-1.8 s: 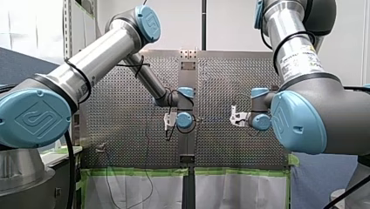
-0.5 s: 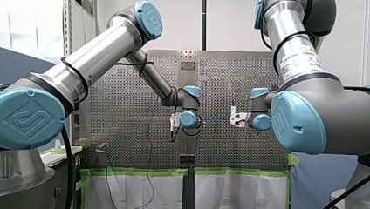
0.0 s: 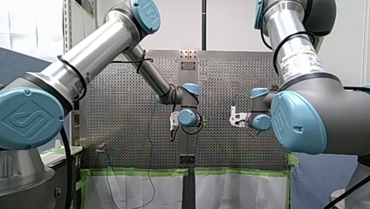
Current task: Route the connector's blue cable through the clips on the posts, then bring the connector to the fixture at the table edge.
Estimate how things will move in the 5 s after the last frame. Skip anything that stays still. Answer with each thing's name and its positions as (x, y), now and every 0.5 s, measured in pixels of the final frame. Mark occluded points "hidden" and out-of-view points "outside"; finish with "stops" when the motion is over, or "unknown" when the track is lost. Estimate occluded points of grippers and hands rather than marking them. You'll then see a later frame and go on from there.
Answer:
thin blue cable: (152, 140) (152, 140) (152, 140) (152, 140) (152, 140) (152, 140) (152, 140) (152, 140) (153, 140) (154, 139) (159, 136)
robot's left gripper: (198, 121) (200, 120) (201, 120) (203, 120) (202, 109) (196, 101) (192, 93) (181, 91) (177, 106) (164, 115) (157, 123)
robot's right gripper: (243, 117) (244, 118) (244, 118) (244, 118) (244, 118) (245, 118) (245, 118) (246, 118) (246, 118) (248, 118) (253, 108)

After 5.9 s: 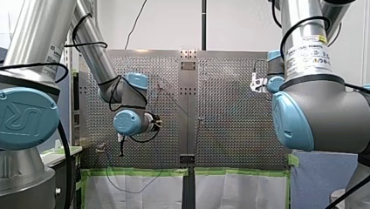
robot's right gripper: (270, 85) (278, 90) (281, 89) (280, 85) (277, 87) stops

